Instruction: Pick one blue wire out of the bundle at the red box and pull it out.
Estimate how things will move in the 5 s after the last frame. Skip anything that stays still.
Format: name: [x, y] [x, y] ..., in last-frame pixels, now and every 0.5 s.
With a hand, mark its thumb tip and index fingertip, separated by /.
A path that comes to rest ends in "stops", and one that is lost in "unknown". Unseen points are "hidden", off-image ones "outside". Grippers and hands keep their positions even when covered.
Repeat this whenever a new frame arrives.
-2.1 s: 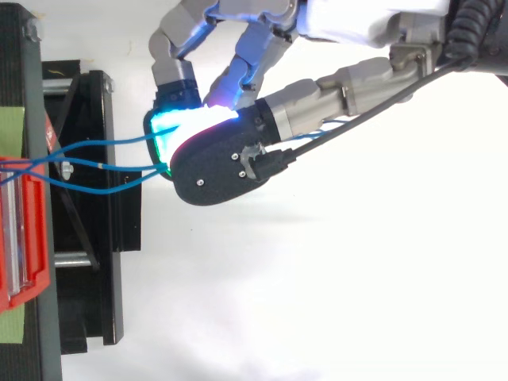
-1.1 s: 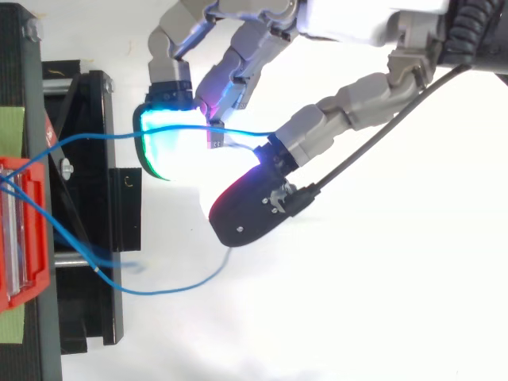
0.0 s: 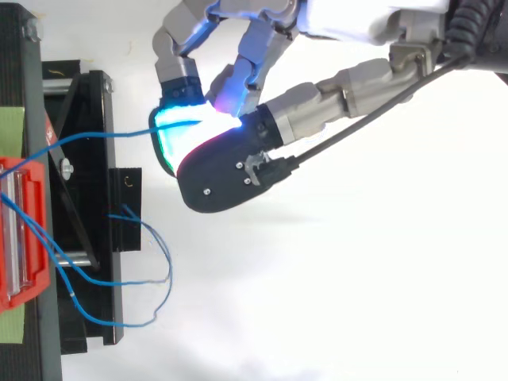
blue wire: [162, 128] [159, 122] [152, 104] [154, 97] [160, 90] [159, 90] [159, 80] [161, 75] [173, 83] [171, 105] [173, 131]
blue wire with white mark: [100, 275] [110, 246] [112, 249] [109, 250] [113, 245] [108, 249] stops
blue wire: [101, 253] [94, 249] [100, 240] [99, 241] [95, 244] [98, 242] [98, 242] [97, 244] stops
robot hand with glowing tactile fingertips: [183, 187]/[175, 168] [189, 183]/[179, 155] [189, 160]/[181, 125] [194, 151]/[185, 112] [196, 148]/[187, 107] [201, 144]/[190, 100] [206, 123]/[195, 75] [210, 121]/[195, 71] [207, 128]/[190, 93] [205, 147]/[190, 113] [207, 176]/[191, 145]

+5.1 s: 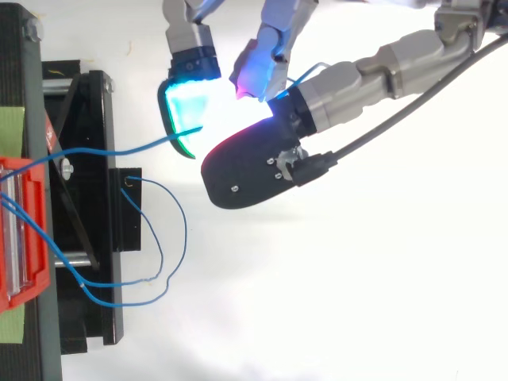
blue wire: [173, 137] [178, 134] [182, 132] [183, 132] [180, 134] [180, 142] [181, 150] stops
robot hand with glowing tactile fingertips: [207, 182]/[191, 152] [205, 180]/[193, 153] [203, 178]/[195, 154] [200, 174]/[197, 154] [198, 174]/[199, 154] [201, 184]/[201, 161] [201, 193]/[201, 169] stops

